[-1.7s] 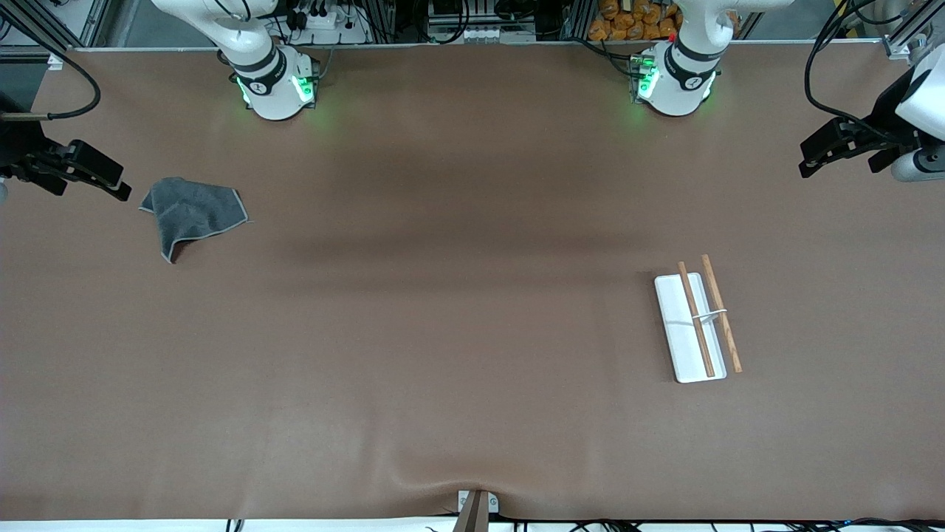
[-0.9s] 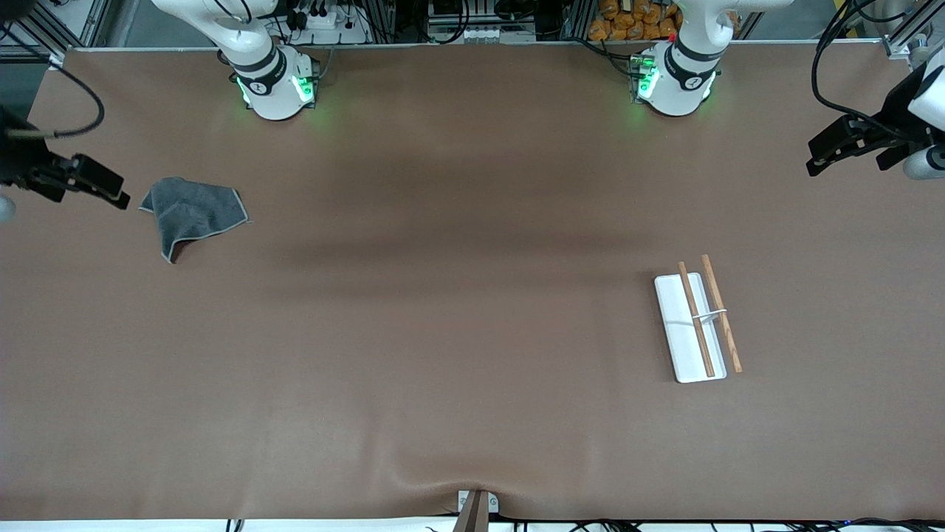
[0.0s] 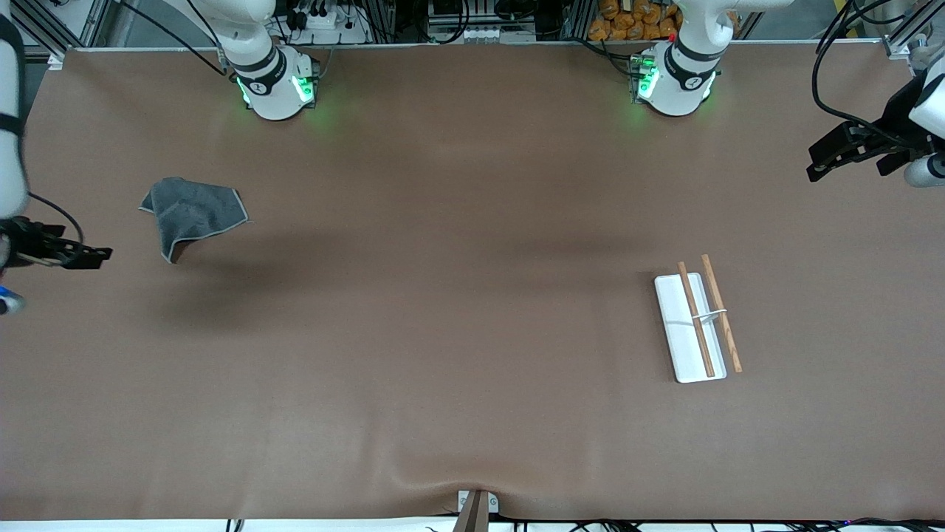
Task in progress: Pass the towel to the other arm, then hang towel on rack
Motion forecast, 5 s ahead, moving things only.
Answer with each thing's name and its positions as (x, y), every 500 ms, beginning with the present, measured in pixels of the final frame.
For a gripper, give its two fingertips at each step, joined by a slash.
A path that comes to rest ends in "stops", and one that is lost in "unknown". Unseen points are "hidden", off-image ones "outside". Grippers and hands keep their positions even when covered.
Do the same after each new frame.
grey and purple towel: (192, 213) (192, 213) (192, 213) (192, 213) (192, 213) (192, 212) (199, 217) (230, 244) (308, 253) (374, 263) (424, 268)
robot's left gripper: (812, 177)/(876, 171) (819, 178)/(883, 171) (815, 180)/(878, 173) (811, 182)/(874, 175) (809, 184)/(871, 177) (800, 188)/(862, 182) (782, 200)/(839, 195) (771, 211)/(826, 206) (744, 221)/(795, 214) (716, 222)/(757, 210) (673, 232)/(709, 214)
robot's right gripper: (64, 231)/(107, 252) (97, 231)/(139, 252) (127, 243)/(163, 262) (145, 243)/(172, 259) (157, 242)/(177, 252) (170, 244)/(173, 246) (173, 238)/(174, 239) (191, 229)/(192, 229) (279, 222)/(279, 223) (367, 231)/(368, 232) (432, 232)/(432, 233)

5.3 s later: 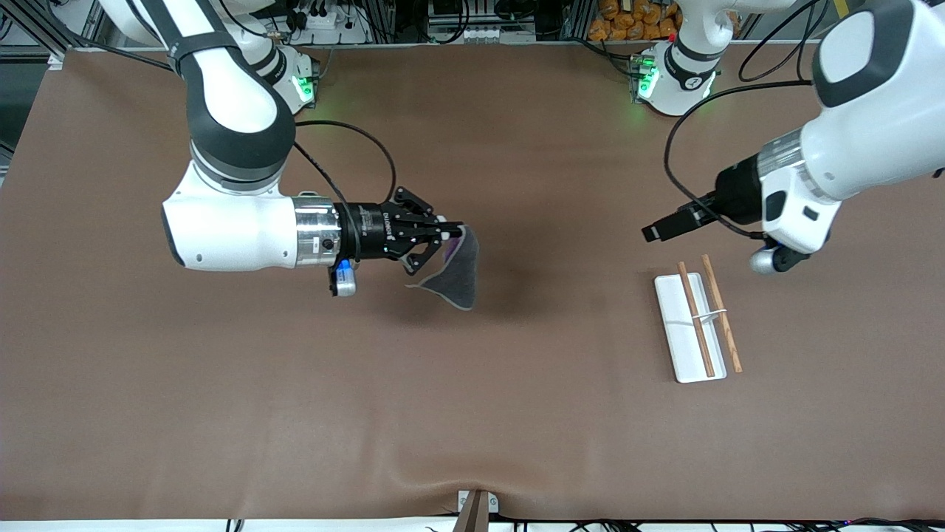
grey and purple towel: (453, 270) (502, 269) (523, 263) (523, 265) (524, 265) (521, 263) (521, 263) (556, 273) (606, 287) (658, 298) (706, 295)
robot's left gripper: (647, 235)/(683, 216) (582, 270)/(611, 243) (543, 295)/(567, 263) (535, 299)/(556, 264) (532, 291)/(552, 256) (526, 280)/(545, 247) (528, 267)/(532, 261) (549, 275)/(549, 274) (621, 292)/(622, 291) (692, 286)/(693, 285) (745, 293)/(745, 293)
robot's right gripper: (463, 228)/(463, 229) (501, 224)/(501, 225) (533, 216)/(533, 217) (534, 218)/(534, 219) (534, 219)/(534, 220) (533, 220)/(533, 221) (532, 221)/(532, 222) (530, 220)/(531, 224) (500, 204)/(507, 249) (400, 223)/(414, 274) (304, 213)/(339, 249)

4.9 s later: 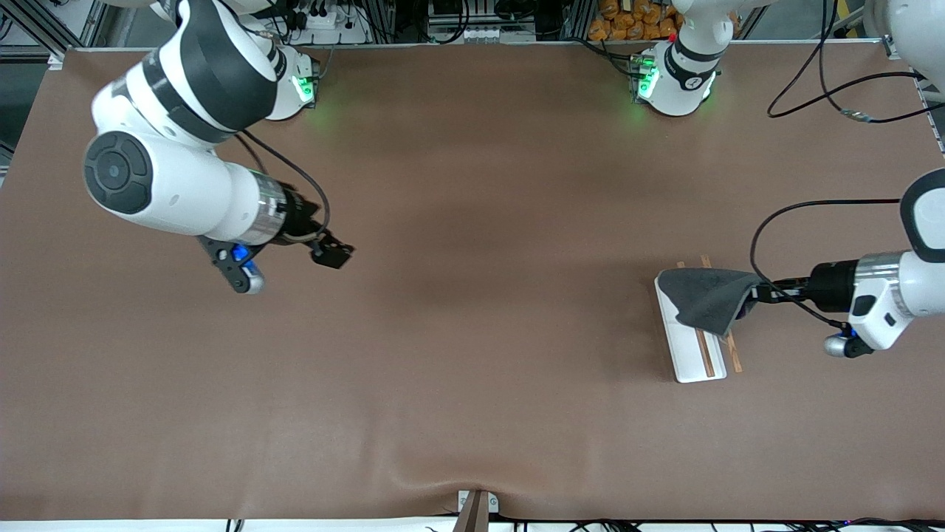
grey and purple towel: (707, 296) (697, 294) (677, 296) (656, 299) (656, 304) (694, 310) (712, 310) (705, 310) stops
robot's left gripper: (740, 293)/(741, 293) (715, 289)/(716, 289) (706, 289)/(707, 289) (671, 286)/(672, 286) (677, 297)/(678, 297) (742, 309)/(743, 309) (767, 307)/(768, 307) (778, 303)/(783, 303) (792, 298)/(817, 298) (814, 266)/(864, 266) (815, 238)/(877, 232)
robot's right gripper: (320, 212)/(352, 251) (206, 215)/(256, 233) (104, 202)/(162, 215) (90, 214)/(145, 229) (58, 212)/(115, 222) (48, 182)/(109, 198) (38, 191)/(97, 206) (1, 190)/(63, 204) (7, 193)/(69, 206) outside/(59, 204) (4, 192)/(67, 204)

